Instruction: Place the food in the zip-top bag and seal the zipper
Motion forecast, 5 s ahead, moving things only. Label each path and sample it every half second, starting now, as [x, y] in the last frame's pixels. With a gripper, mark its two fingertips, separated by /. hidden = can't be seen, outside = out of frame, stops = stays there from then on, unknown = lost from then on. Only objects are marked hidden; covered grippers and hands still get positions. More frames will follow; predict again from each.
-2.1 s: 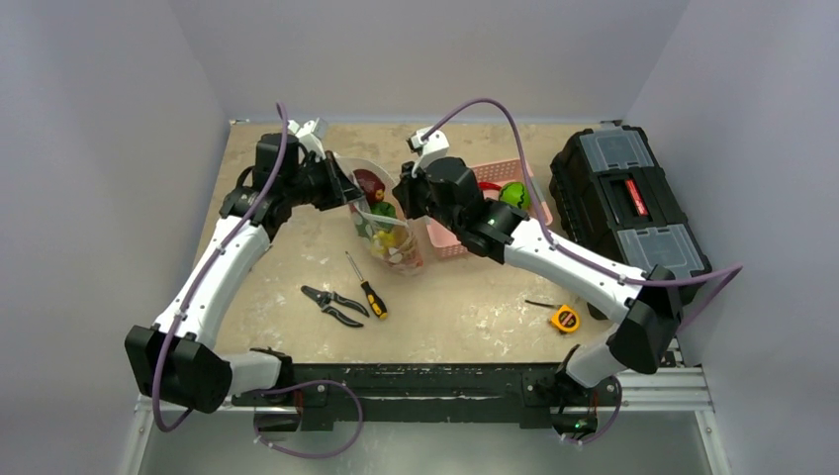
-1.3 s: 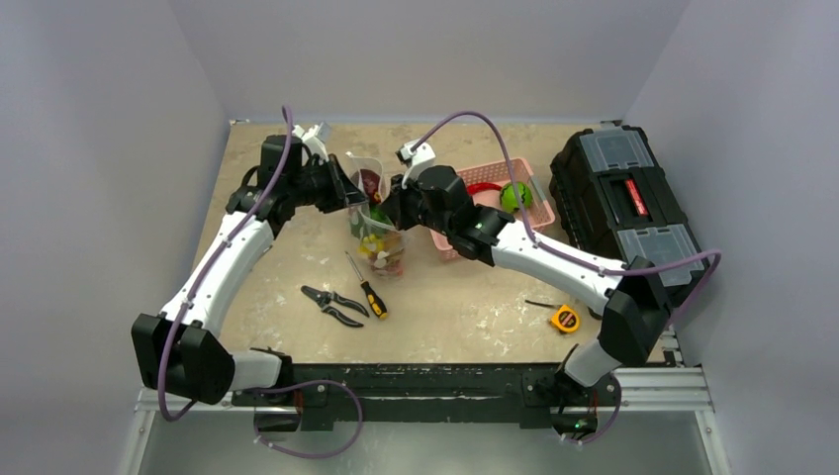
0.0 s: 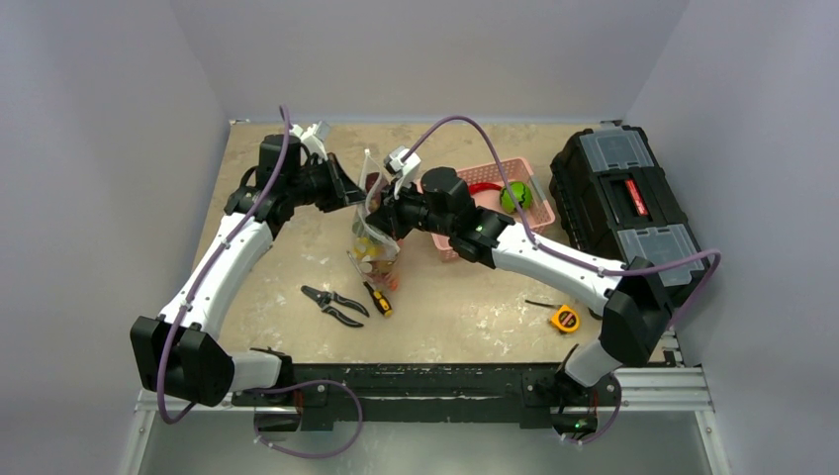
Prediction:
clear zip-top bag of toy food: [375, 226] [381, 234] [398, 256] [420, 279] [441, 296] stops
robot's left gripper: [368, 196]/[368, 196] [375, 196]/[375, 196] [411, 217]/[411, 217] [440, 255]/[440, 255] [455, 264]/[455, 264] [452, 258]/[452, 258] [447, 254]/[447, 254] [447, 255]/[447, 255] [447, 255]/[447, 255] [446, 256]/[446, 256] [445, 245]/[460, 260]
robot's right gripper: [366, 219]/[366, 219] [368, 220]/[368, 220] [387, 242]/[387, 242] [408, 277]/[408, 277] [411, 286]/[416, 282] [413, 286]/[432, 270] [461, 244]/[490, 233] [483, 238]/[503, 229] [485, 258]/[487, 240] [483, 256]/[483, 252] [483, 251]/[483, 251]

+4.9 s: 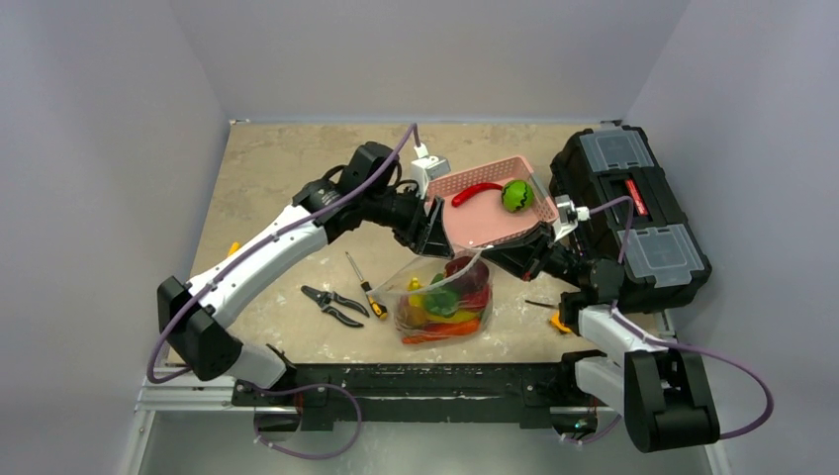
robot's left gripper: [441, 245]/[453, 254] [451, 250]/[465, 266] [450, 251]/[450, 251] [450, 251]/[450, 251] [448, 252]/[455, 259] [470, 227]/[484, 245] [495, 240]/[506, 258] [501, 252]/[504, 257] [502, 253]/[502, 253] [490, 250]/[490, 251] [481, 249]/[481, 249]

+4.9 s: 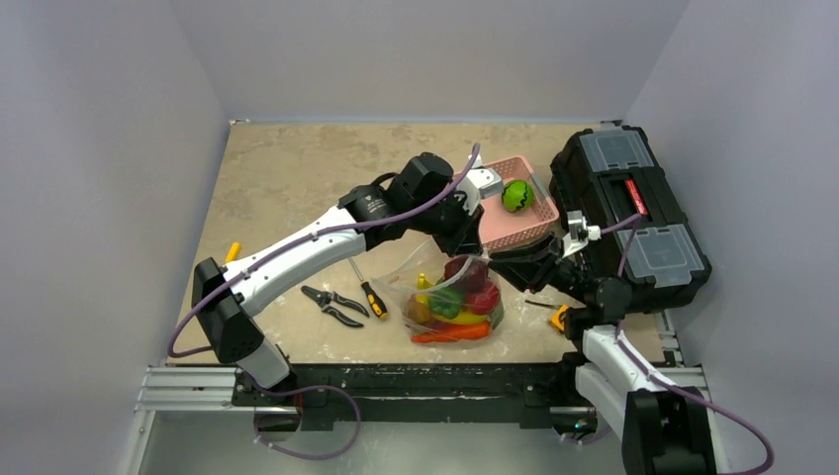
robot's left gripper: [481, 249]/[481, 249] [486, 252]/[486, 252] [487, 255]/[487, 255] [487, 247]/[487, 247] [475, 250]/[475, 250] [477, 253]/[477, 253] [458, 247]/[469, 258] [461, 256]/[462, 257] stops
robot's right gripper: [490, 262]/[490, 256] [481, 267]/[484, 250] [473, 265]/[473, 264] [481, 255]/[481, 255] [481, 256]/[481, 256] [476, 264]/[477, 259] [476, 262]/[476, 262] [477, 263]/[477, 263] [482, 247]/[482, 242] [481, 238]/[481, 237] [480, 239]/[479, 238]

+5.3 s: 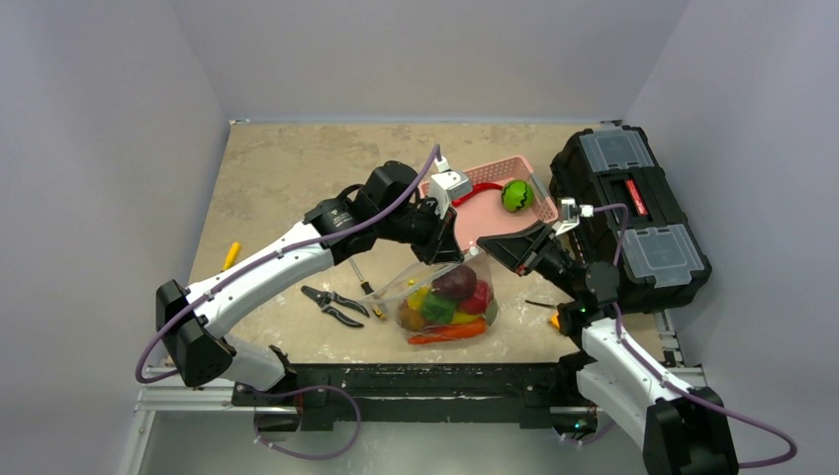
robot's left gripper: [463, 258]/[463, 258] [463, 258]/[463, 258] [460, 244]/[473, 256] [475, 249]/[479, 253] [478, 251]/[478, 251] [463, 255]/[463, 255] [461, 254]/[461, 254] [462, 255]/[462, 255] [462, 254]/[462, 254] [461, 257]/[461, 257] [441, 270]/[441, 270]
robot's right gripper: [478, 240]/[478, 240] [476, 244]/[476, 244] [476, 245]/[476, 245] [477, 244]/[477, 244] [480, 244]/[480, 244] [486, 245]/[486, 245] [478, 247]/[477, 244] [464, 253]/[463, 251] [467, 250]/[467, 250] [478, 248]/[478, 248] [479, 244]/[480, 244]

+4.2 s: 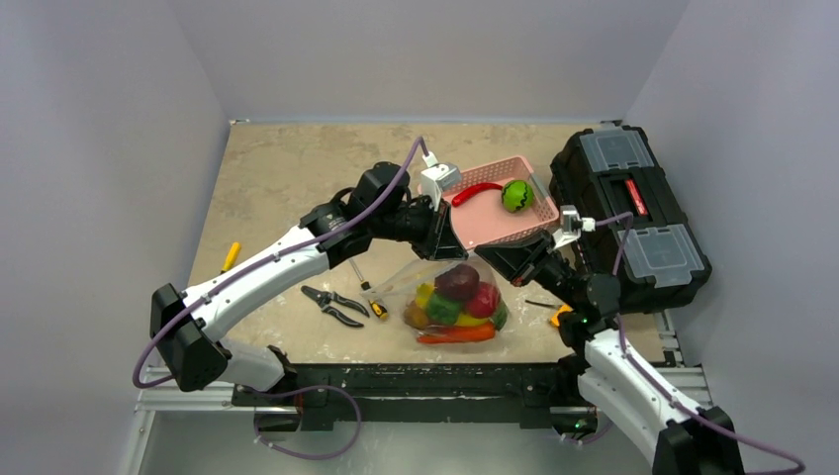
clear zip-top bag of toy food: [447, 300] [441, 304] [435, 307] [431, 310] [431, 311] [432, 308] [434, 305] stops
robot's left gripper: [465, 253]/[465, 253] [451, 263]/[451, 263] [441, 271]/[441, 271] [447, 267]/[447, 267] [447, 266]/[447, 266] [446, 262]/[447, 263] [421, 278]/[422, 279] [392, 302]/[392, 302] [375, 311]/[375, 311] [364, 300]/[382, 313] [402, 245]/[424, 262]
robot's right gripper: [477, 247]/[477, 247] [481, 245]/[481, 245] [466, 245]/[468, 239] [454, 262]/[453, 255] [449, 262]/[449, 262] [468, 248]/[468, 248] stops

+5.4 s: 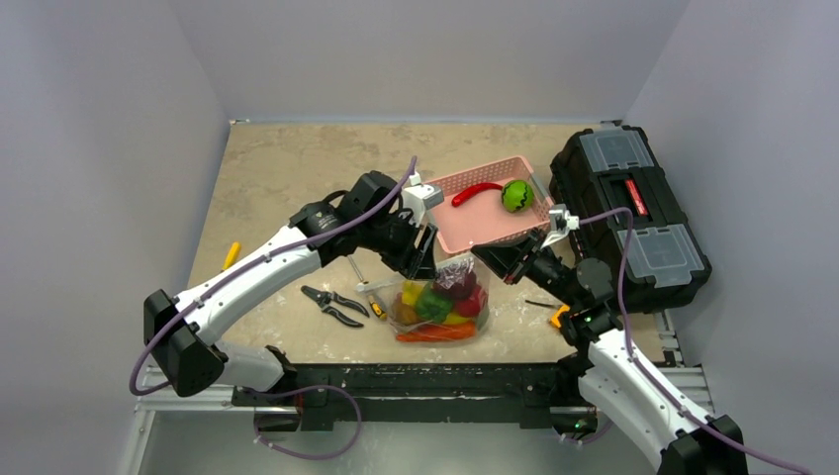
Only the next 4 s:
clear zip-top bag of toy food: [437, 300] [434, 304] [425, 286] [368, 240] [318, 203] [297, 184] [326, 196] [336, 199] [336, 199]
robot's left gripper: [423, 266]/[436, 276] [432, 278]/[432, 278] [427, 265]/[427, 265] [363, 204]/[363, 204] [283, 165]/[283, 165] [309, 158]/[309, 158] [342, 177]/[354, 178] [334, 163]/[367, 157] [243, 198]/[286, 203]
robot's right gripper: [473, 247]/[473, 247] [473, 249]/[473, 249] [478, 228]/[497, 220] [498, 230]/[525, 229] [502, 234]/[530, 232] [500, 235]/[529, 234] [497, 237]/[525, 235] [500, 236]/[531, 234] [533, 221]/[572, 219]

